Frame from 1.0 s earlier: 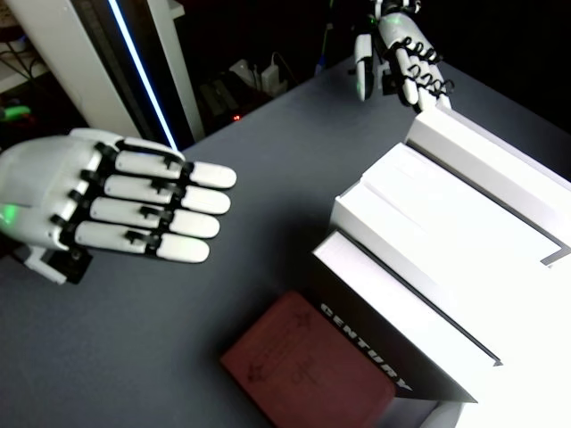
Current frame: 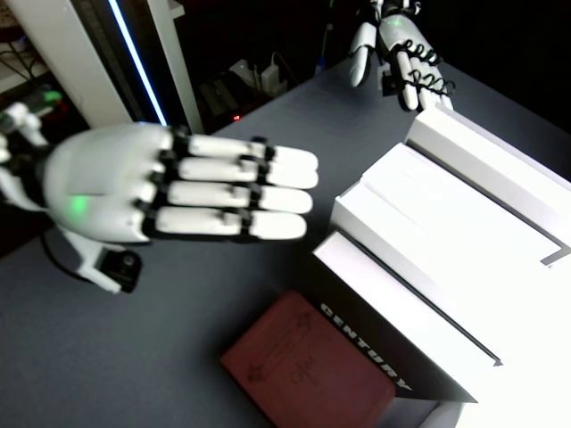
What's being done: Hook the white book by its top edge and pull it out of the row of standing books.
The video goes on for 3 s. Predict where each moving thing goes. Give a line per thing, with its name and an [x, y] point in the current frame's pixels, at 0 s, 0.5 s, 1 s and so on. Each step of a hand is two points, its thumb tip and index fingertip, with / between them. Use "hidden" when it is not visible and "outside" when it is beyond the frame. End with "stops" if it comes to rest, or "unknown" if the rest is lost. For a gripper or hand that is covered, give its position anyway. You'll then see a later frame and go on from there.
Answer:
white book with dark cover panel: [410, 275] [410, 275] [407, 269] [387, 241] [365, 228] [349, 234] [338, 246]
left robot hand: [239, 162]/[315, 162] [274, 173]/[356, 179] [295, 176]/[379, 186] [261, 152]/[327, 154] [233, 152]/[285, 154] [211, 160]/[258, 171] [192, 162]/[238, 183]
right robot hand: [355, 84]/[412, 108] [355, 86]/[410, 111] [356, 88]/[410, 114] [358, 87]/[416, 111] [361, 85]/[422, 107] [362, 84]/[424, 105] [363, 82]/[425, 104]

